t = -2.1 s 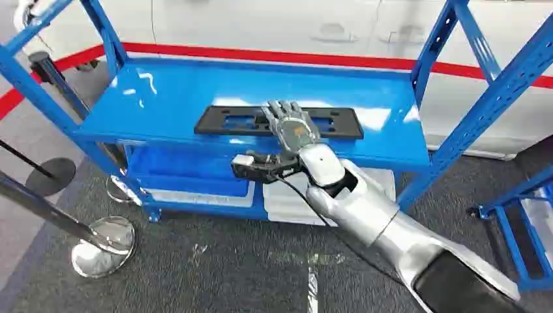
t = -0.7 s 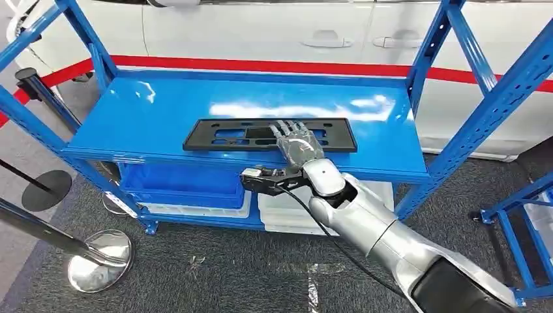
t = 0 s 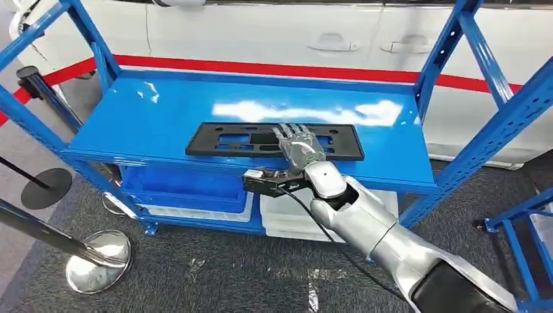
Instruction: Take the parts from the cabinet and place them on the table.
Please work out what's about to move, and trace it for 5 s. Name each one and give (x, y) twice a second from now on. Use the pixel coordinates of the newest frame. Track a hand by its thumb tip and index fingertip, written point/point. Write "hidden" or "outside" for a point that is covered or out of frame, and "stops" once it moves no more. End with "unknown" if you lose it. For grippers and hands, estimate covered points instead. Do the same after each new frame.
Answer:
black license plate holder: (275, 141) (274, 145) (274, 150) (265, 156) (265, 160) (264, 164) (257, 132) (226, 115) (183, 123) (186, 129) (190, 125)
five-fingered robot hand: (287, 159)/(274, 129) (284, 162)/(271, 130) (285, 164)/(272, 132) (280, 170)/(267, 138) (280, 173)/(268, 149) (280, 176)/(269, 159) (273, 148)/(259, 130) (251, 133)/(232, 112) (220, 137)/(197, 113) (225, 144)/(200, 121) (227, 142)/(202, 120)

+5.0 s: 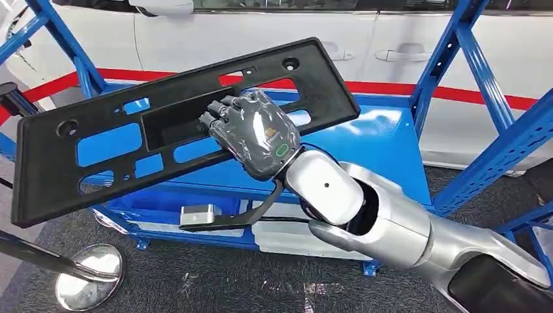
black license plate holder: (190, 125) (195, 129) (200, 133) (205, 137) (207, 135) (207, 136) (208, 136) (213, 136) (215, 137) (218, 137) (225, 138)
five-fingered robot hand: (227, 142)/(202, 120) (231, 146)/(207, 125) (235, 149)/(211, 129) (239, 153)/(215, 134) (241, 152)/(218, 132) (241, 153)/(218, 132) (242, 153)/(219, 133) (246, 152)/(222, 131) (248, 153)/(225, 133) (250, 153)/(227, 133) (255, 154)/(233, 134)

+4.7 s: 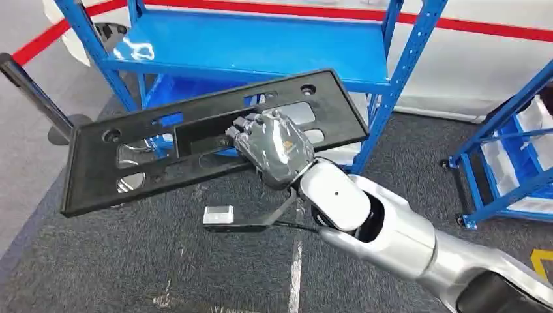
black license plate holder: (219, 138) (229, 137) (231, 136) (235, 137) (240, 137) (247, 137) (257, 136) (260, 131) (263, 125) (261, 122) (255, 124)
five-fingered robot hand: (251, 153)/(228, 133) (257, 154)/(236, 135) (259, 154)/(238, 134) (262, 156)/(241, 136) (265, 156)/(244, 136) (268, 157)/(249, 137) (274, 157)/(255, 137) (278, 151)/(259, 132) (281, 145)/(262, 126) (280, 143)/(261, 123) (275, 143)/(256, 123)

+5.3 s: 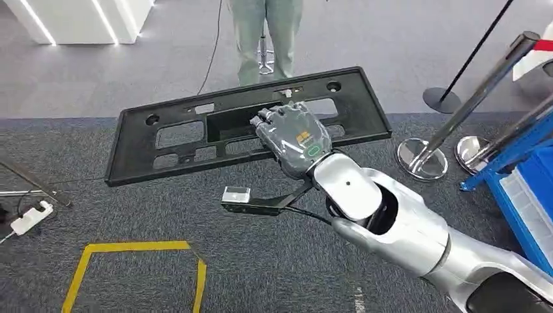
black license plate holder: (251, 125) (251, 125) (251, 125) (254, 127) (254, 126) (253, 125) (253, 125) (254, 124) (256, 118) (264, 105) (288, 74)
five-fingered robot hand: (272, 143)/(252, 123) (271, 143)/(251, 123) (271, 144)/(251, 124) (274, 145)/(255, 125) (273, 145)/(254, 125) (272, 143)/(253, 123) (272, 143)/(253, 123) (274, 143)/(255, 122) (278, 137)/(259, 116) (287, 126)/(269, 106) (305, 94)/(286, 73)

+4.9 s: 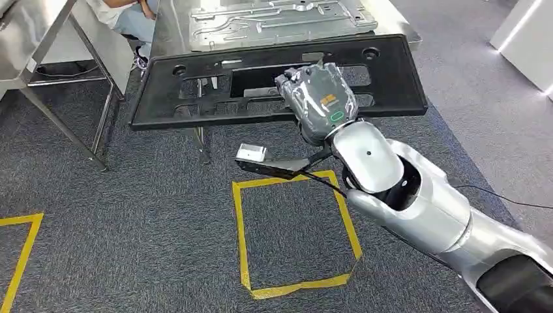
black license plate holder: (278, 81) (328, 43) (346, 28) (348, 34) (349, 39) (349, 45) (348, 51) (344, 56) (347, 58) (347, 61) (347, 65)
five-fingered robot hand: (296, 103)/(277, 82) (338, 60)/(319, 36) (354, 42)/(335, 18) (358, 48)/(339, 24) (359, 55)/(340, 31) (359, 59)/(341, 36) (359, 64)/(341, 41) (354, 69)/(338, 47) (356, 71)/(339, 50) (354, 74)/(337, 54) (354, 78)/(337, 57)

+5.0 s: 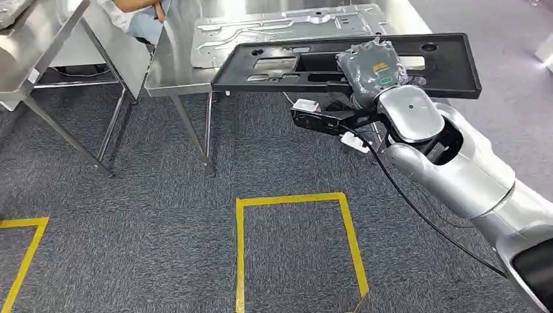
black license plate holder: (347, 65) (315, 54) (299, 50) (298, 54) (317, 62) (328, 65) (331, 66) (311, 65) (306, 69) (313, 70) (320, 72)
five-fingered robot hand: (354, 78)/(337, 57) (327, 67)/(309, 47) (312, 63)/(294, 42) (310, 67)/(292, 47) (326, 75)/(309, 55) (336, 78)/(320, 58) (338, 79)/(322, 59) (320, 78)/(304, 58) (317, 82)/(299, 62) (322, 83)/(306, 63) (328, 85)/(312, 65)

